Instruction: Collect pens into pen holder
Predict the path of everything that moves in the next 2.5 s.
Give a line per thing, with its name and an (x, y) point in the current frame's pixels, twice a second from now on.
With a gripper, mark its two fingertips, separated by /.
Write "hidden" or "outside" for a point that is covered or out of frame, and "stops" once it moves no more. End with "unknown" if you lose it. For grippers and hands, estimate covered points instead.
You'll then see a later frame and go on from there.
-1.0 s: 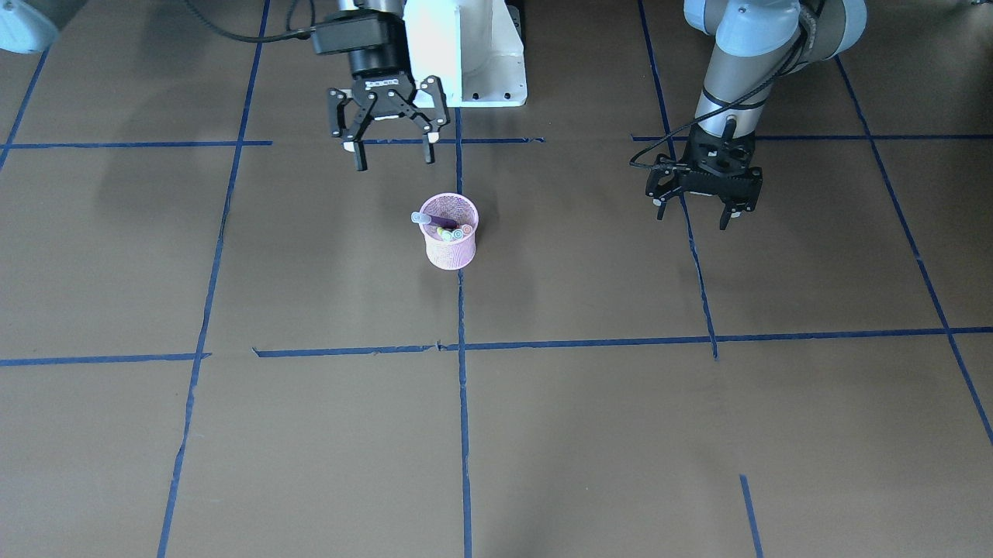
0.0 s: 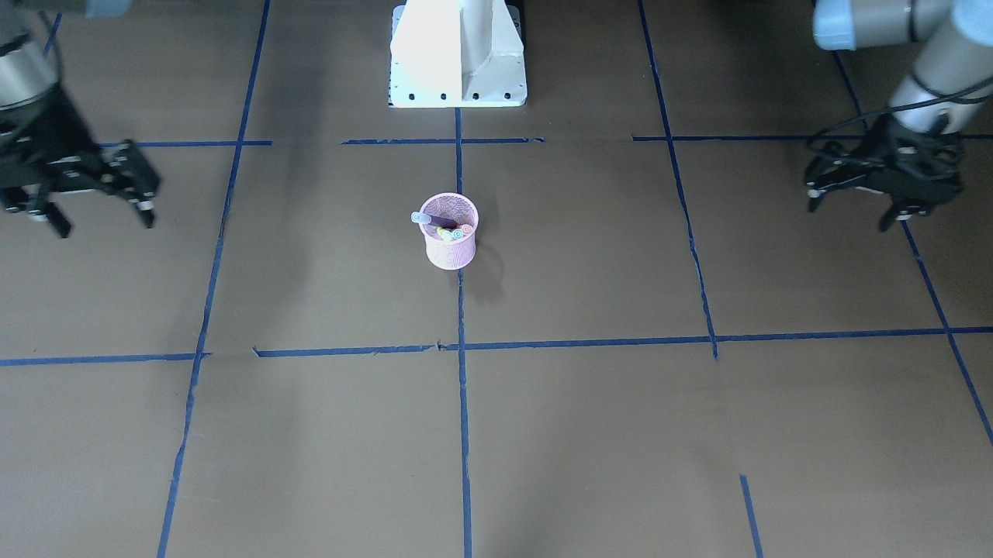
robot's left gripper: (881, 227)/(816, 209) (988, 205)/(922, 186) outside/(987, 150) outside/(984, 148) outside/(985, 162) outside/(989, 176)
robot's right gripper: (150, 224)/(73, 235) outside outside outside outside outside

